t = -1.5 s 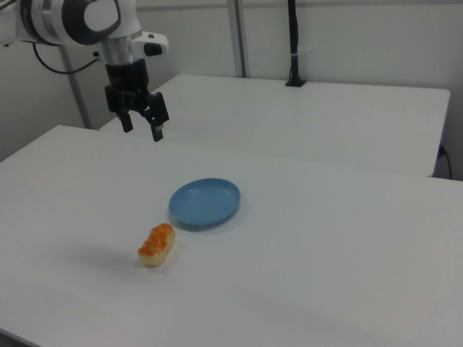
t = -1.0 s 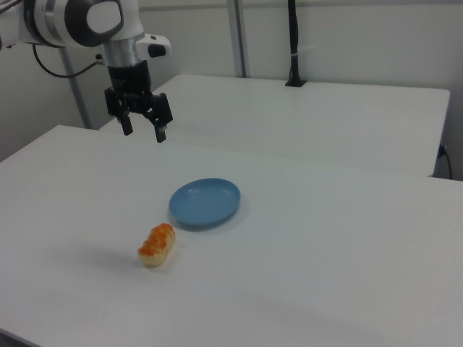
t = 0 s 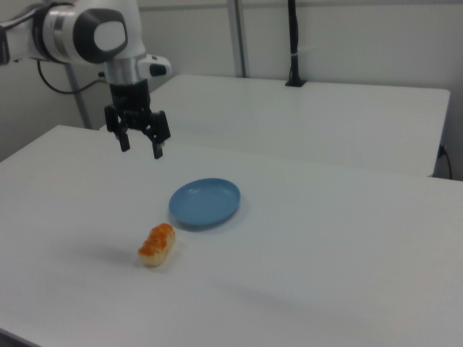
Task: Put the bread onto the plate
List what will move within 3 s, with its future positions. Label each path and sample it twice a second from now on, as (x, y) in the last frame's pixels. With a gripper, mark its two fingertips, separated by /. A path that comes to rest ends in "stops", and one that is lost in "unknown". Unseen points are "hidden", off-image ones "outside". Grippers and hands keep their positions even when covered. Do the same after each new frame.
orange-topped bread roll: (157, 245) (157, 245) (157, 245) (169, 228) (190, 196) (203, 191) (208, 196)
gripper: (159, 156)/(129, 150) (172, 213)/(142, 209) (173, 240)/(145, 239) (167, 230)/(158, 230) (193, 187)/(184, 186) (218, 192)/(205, 190) (221, 173)/(195, 170)

